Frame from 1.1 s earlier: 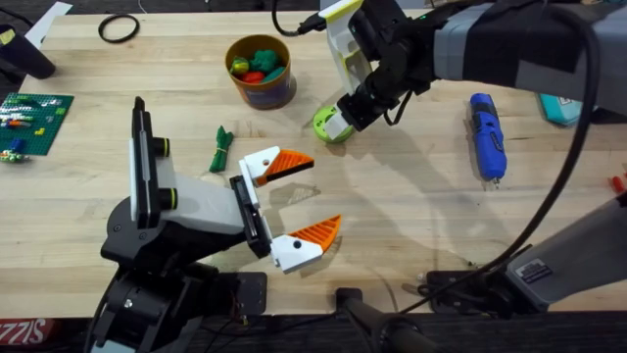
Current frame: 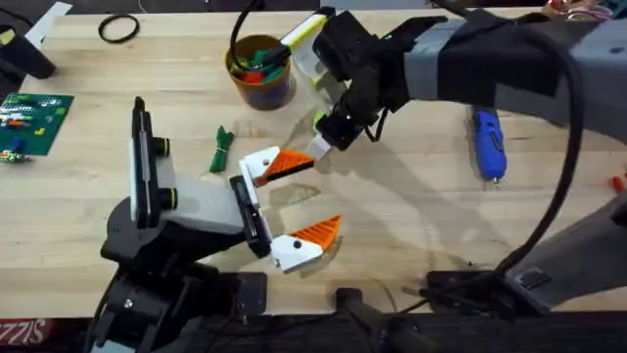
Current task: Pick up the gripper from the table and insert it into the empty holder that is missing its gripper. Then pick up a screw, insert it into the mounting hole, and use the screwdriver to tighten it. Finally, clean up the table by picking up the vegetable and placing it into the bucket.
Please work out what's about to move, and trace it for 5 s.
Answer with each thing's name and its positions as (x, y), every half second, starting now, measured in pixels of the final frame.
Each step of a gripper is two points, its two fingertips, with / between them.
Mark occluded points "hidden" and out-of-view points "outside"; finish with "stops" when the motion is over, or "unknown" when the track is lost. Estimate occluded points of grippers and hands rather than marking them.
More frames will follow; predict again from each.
right gripper: (312, 159)/(319, 124) (316, 152)/(321, 126) (321, 145)/(322, 127) (321, 141)/(322, 129) (321, 137)/(322, 131) (311, 128)/(312, 123) (298, 117)/(300, 113) (285, 107)/(288, 103) (262, 139)/(265, 135) (259, 162)/(262, 158) (262, 166)/(265, 162)

